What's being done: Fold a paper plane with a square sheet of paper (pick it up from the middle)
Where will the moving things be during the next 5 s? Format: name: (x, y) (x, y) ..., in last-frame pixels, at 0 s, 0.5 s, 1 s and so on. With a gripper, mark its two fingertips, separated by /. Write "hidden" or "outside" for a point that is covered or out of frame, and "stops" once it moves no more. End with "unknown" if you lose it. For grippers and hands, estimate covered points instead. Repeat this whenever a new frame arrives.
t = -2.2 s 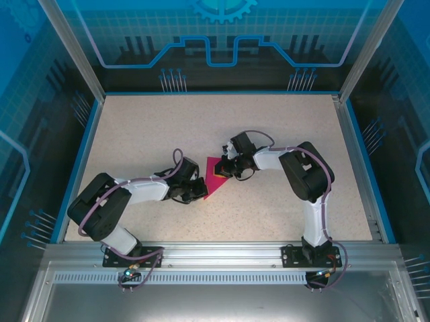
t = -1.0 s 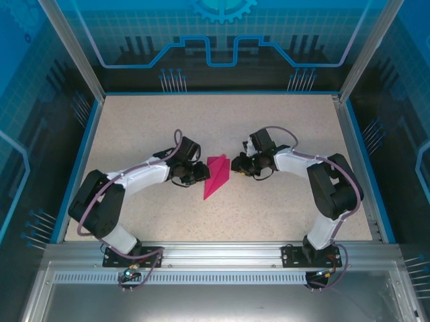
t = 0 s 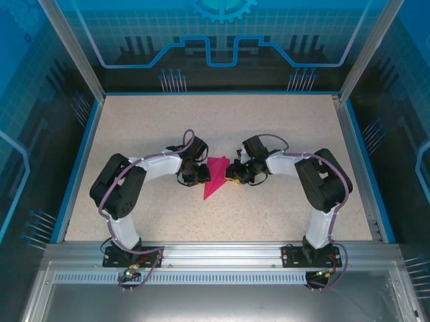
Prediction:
pink folded paper: (216, 174) (215, 174) (215, 174) (213, 172) (213, 171) (226, 170) (243, 171) (235, 177) (225, 181) stops
robot's left gripper: (202, 182)/(207, 181) (202, 182)/(207, 181) (202, 182)/(207, 181) (203, 181)/(207, 180) (194, 176)/(200, 174) (176, 181)/(186, 177) (166, 181)/(179, 174) (162, 183)/(176, 174) (158, 183)/(175, 172) (164, 184)/(181, 173) (164, 185)/(182, 175)
robot's right gripper: (226, 177)/(230, 179) (223, 175)/(227, 177) (218, 171)/(223, 174) (214, 169)/(218, 171) (213, 167)/(213, 167) (223, 165)/(223, 165) (250, 161)/(251, 161) (229, 174)/(232, 174) (217, 171)/(232, 170) (224, 160)/(239, 163) (224, 158)/(239, 162)

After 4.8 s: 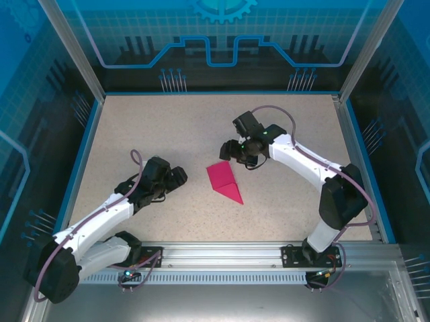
robot's left gripper: (164, 185)/(181, 175) (165, 185)/(182, 175) (170, 187)/(187, 178) (176, 186)/(193, 177) (180, 186)/(197, 177) (180, 182)/(197, 173) (174, 175)/(193, 167) (173, 179)/(192, 170) (181, 182)/(199, 173) (188, 181)/(206, 173) (199, 180)/(216, 172)
robot's right gripper: (224, 158)/(240, 162) (226, 169)/(240, 171) (225, 175)/(238, 176) (228, 170)/(232, 170) (234, 173)/(236, 174) (235, 154)/(252, 160) (246, 166)/(263, 172) (239, 180)/(247, 182) (229, 186)/(232, 187) (228, 186)/(231, 187) (234, 189)/(236, 190)

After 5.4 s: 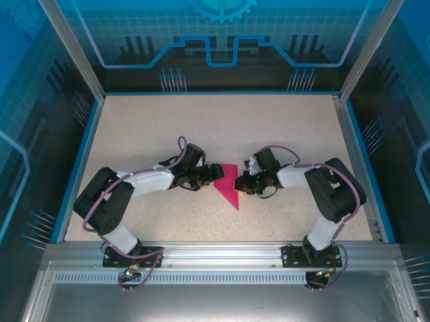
robot's left gripper: (208, 183)/(222, 176) (215, 185)/(226, 179) (217, 183)/(227, 177) (223, 176)/(229, 172) stops
robot's right gripper: (234, 189)/(236, 189) (235, 188)/(236, 189) (235, 188)/(236, 189) (236, 188)/(237, 189) (238, 186)/(240, 187) (232, 188)/(239, 186) (228, 196)/(236, 191) (230, 194)/(236, 190) (231, 194)/(236, 191) (231, 194)/(235, 191) (235, 197)/(239, 194)

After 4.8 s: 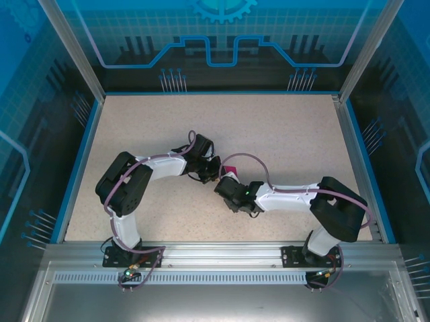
robot's left gripper: (225, 176)/(225, 176) (225, 176)/(225, 176) (223, 177)/(226, 175) (210, 172)/(221, 165) (208, 174)/(218, 167) (208, 175)/(219, 168) (212, 177)/(218, 173) (228, 180)/(232, 177) (230, 180)/(235, 177) (230, 180)/(235, 177) (229, 174)/(234, 171)

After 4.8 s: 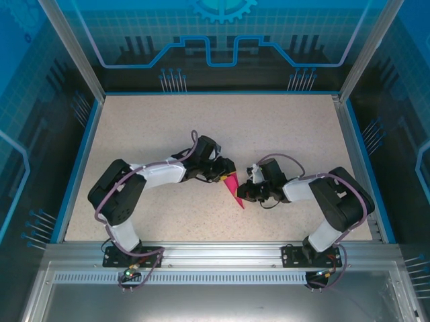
robot's left gripper: (229, 175)/(235, 171) (230, 177)/(235, 173) (231, 179)/(237, 176) (231, 183)/(236, 179) (227, 177)/(234, 172) (226, 182)/(234, 177) (231, 181)/(238, 177) (232, 181)/(239, 177) stops

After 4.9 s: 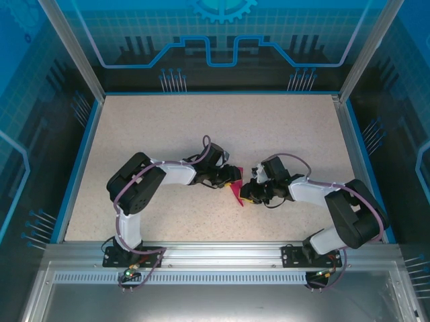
robot's right gripper: (239, 196)/(241, 197) (239, 202)/(240, 203) (238, 204)/(240, 205) (239, 205)/(241, 206) (241, 201)/(243, 202) (239, 204)/(240, 204) (237, 207)/(238, 208) (235, 209)/(236, 209) (239, 206)/(240, 206) (244, 205)/(245, 205) (246, 204)/(247, 204)

